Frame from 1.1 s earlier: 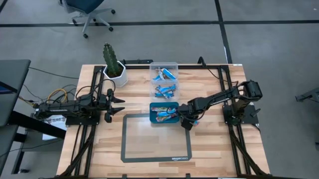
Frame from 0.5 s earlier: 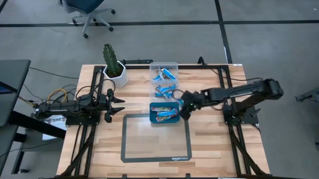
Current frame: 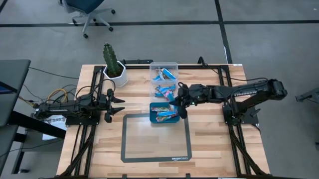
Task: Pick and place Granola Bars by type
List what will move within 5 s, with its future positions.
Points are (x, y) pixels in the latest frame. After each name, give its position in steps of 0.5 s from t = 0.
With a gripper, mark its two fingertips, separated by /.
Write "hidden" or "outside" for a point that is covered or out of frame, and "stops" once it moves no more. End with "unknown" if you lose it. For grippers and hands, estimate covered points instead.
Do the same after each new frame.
blue wrapped granola bar: (171, 101) (170, 104) (166, 113) (164, 116) stops
robot's right gripper: (169, 103)/(169, 102) (170, 105)/(170, 104) (168, 112)/(168, 111) (167, 113)/(167, 108) (175, 110)/(175, 105) (191, 109)/(190, 104) (198, 108)/(197, 104) stops

